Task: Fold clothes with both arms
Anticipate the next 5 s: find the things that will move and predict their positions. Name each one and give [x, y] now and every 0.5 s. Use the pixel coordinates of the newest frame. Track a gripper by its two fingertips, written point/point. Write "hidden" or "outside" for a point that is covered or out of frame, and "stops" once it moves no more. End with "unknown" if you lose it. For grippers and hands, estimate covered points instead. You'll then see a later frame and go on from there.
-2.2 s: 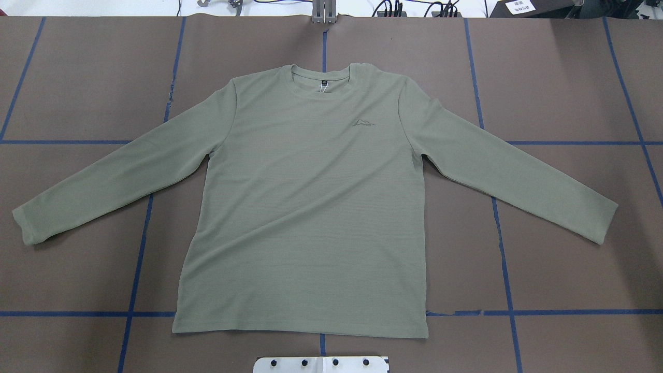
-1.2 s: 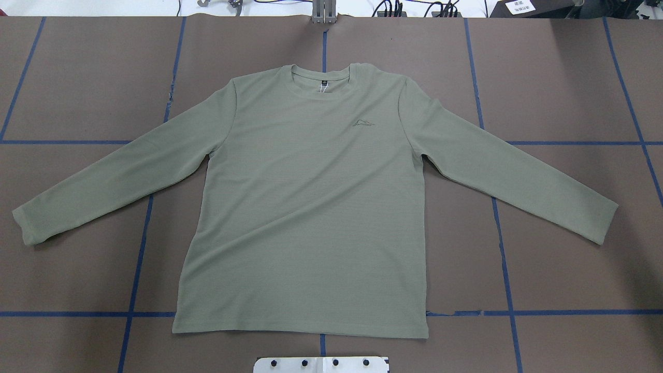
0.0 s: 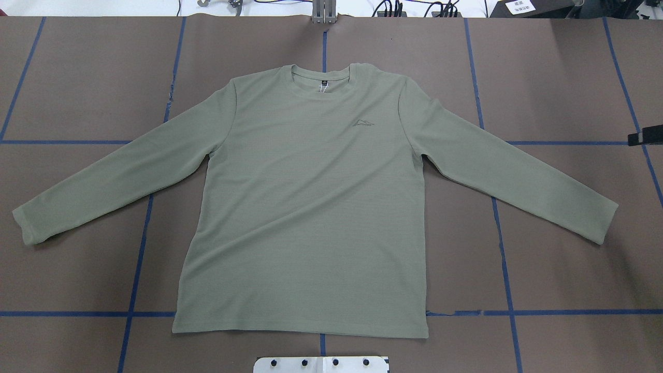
green long-sleeve shirt: [314, 199] [314, 199] [314, 199] [314, 199] [314, 199] [314, 199] [314, 199] [314, 199] [309, 197] [299, 198] [292, 201]
robot's right gripper: [623, 147]/[659, 148] [599, 184]/[627, 186] [597, 190]/[619, 192] [592, 192]/[615, 193] [594, 197]/[617, 198] [596, 203]/[617, 203] [602, 199]/[603, 199] [595, 183]/[596, 183] [556, 125]/[557, 125] [462, 67]/[463, 67] [321, 49]/[322, 49]

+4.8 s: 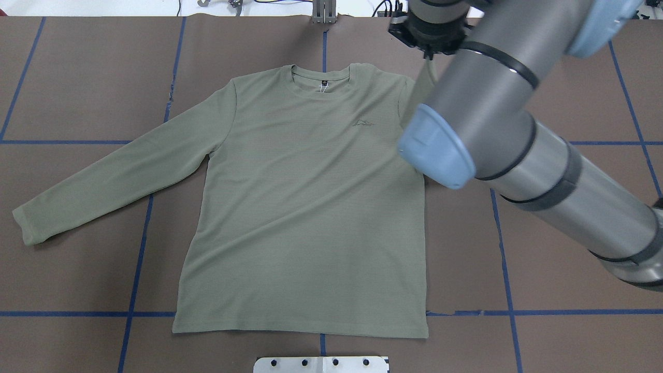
robot's left gripper: outside outside outside outside outside outside outside outside outside/[13, 225] [9, 223]/[38, 246] [13, 227]/[39, 247]
robot's right gripper: [386, 48]/[387, 48] [273, 74]/[274, 74] [248, 106]/[249, 106] [232, 97]/[235, 98] [208, 66]/[245, 80] [265, 39]/[308, 48] [380, 52]/[424, 51] [515, 94]/[556, 83] [564, 106]/[605, 94] stops

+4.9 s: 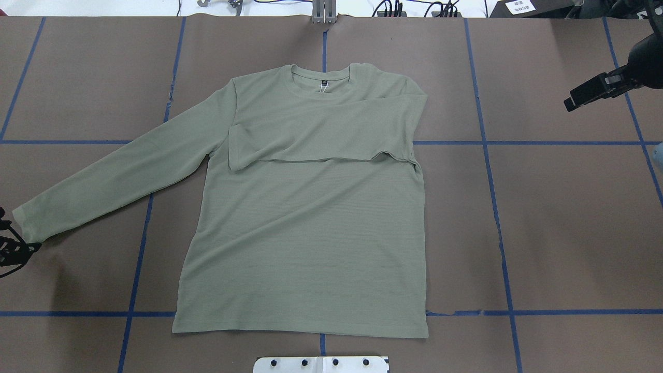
green long-sleeve shirt: [289, 202] [289, 202] [289, 202] [290, 202] [297, 200] [304, 201] [309, 203] [311, 205] stops
robot's left gripper: [11, 227]/[38, 247] [19, 230]/[42, 248] [31, 233]/[44, 244] [35, 224]/[36, 225] [53, 160]/[54, 161] [135, 75]/[136, 76] [237, 44]/[238, 44] [325, 81]/[326, 81] [370, 127]/[371, 127] [381, 139]/[404, 151] [343, 124]/[377, 140]
robot's right gripper: [567, 107]/[607, 94] [567, 107]/[607, 94] [566, 106]/[607, 94] [566, 106]/[606, 94] [566, 106]/[606, 93] [566, 106]/[606, 93] [566, 106]/[606, 93] [566, 105]/[607, 93] [567, 104]/[608, 92] [566, 104]/[607, 91] [539, 98]/[580, 86]

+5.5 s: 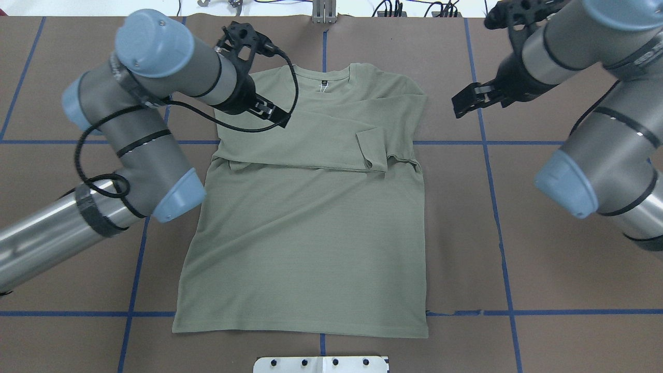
robot's left gripper: [252, 103]/[285, 121] [173, 98]/[209, 118] [152, 96]/[185, 119] [149, 99]/[183, 121] [149, 100]/[183, 121] [150, 100]/[183, 122] [150, 101]/[183, 122] [150, 101]/[184, 123] [149, 101]/[183, 122] [114, 130]/[154, 143] [133, 210]/[169, 208]
robot's right gripper: [458, 113]/[499, 103] [372, 119]/[413, 112] [347, 144]/[383, 133] [353, 166]/[374, 155] [364, 168]/[375, 161] [376, 160]/[379, 158] [399, 154]/[399, 154] [409, 158]/[416, 154] [377, 148]/[412, 135] [379, 169]/[421, 167] [374, 234]/[417, 240]

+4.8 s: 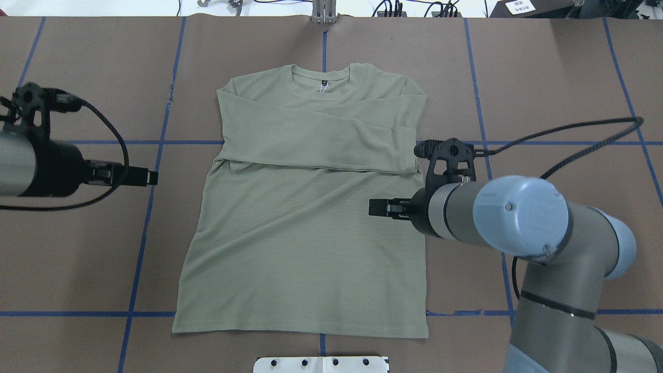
robot's left gripper: [115, 170]/[155, 175] [151, 258]/[182, 252] [169, 309]/[196, 300] [171, 318]/[197, 310] [170, 325]/[194, 317] [172, 326]/[194, 319] [172, 328]/[195, 321] [176, 327]/[193, 322] [182, 325]/[189, 323] [190, 321]/[191, 320] [193, 320]/[194, 319]
robot's right gripper: [378, 205]/[420, 207] [369, 264]/[412, 272] [367, 275]/[410, 284] [367, 276]/[410, 284] [368, 275]/[411, 284] [368, 275]/[411, 283] [369, 275]/[411, 283] [369, 275]/[412, 284] [371, 276]/[413, 284] [375, 281]/[410, 295] [388, 297]/[415, 313]

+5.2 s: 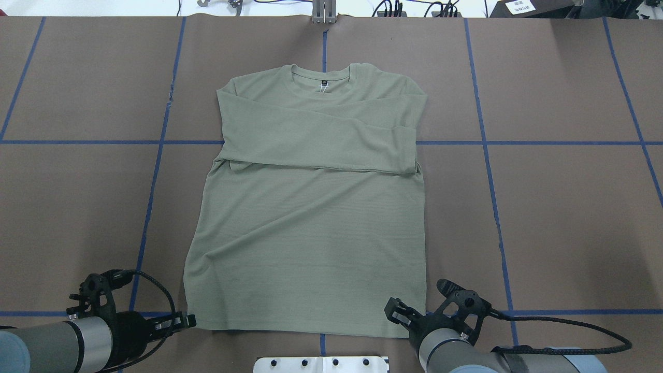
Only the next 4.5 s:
green long-sleeve shirt: [314, 206] [314, 206] [314, 206] [314, 206] [315, 206] [316, 243] [315, 224] [314, 206] [314, 191] [315, 187]
robot's left gripper: [194, 319]/[195, 319] [193, 319]/[194, 319] [193, 319]/[194, 319] [193, 319]/[194, 319] [193, 322]/[194, 321] [163, 353]/[164, 353] [182, 303]/[183, 303] [193, 218]/[194, 217] [199, 177]/[200, 177] [200, 141]/[201, 141]
robot's right gripper: [396, 303]/[424, 318] [401, 311]/[433, 326] [403, 318]/[431, 331] [408, 320]/[421, 326] [422, 317]/[423, 317] [460, 317]/[462, 318] [452, 270]/[454, 271] [410, 191]/[412, 192] [408, 162]/[410, 163] [406, 141]/[408, 142]

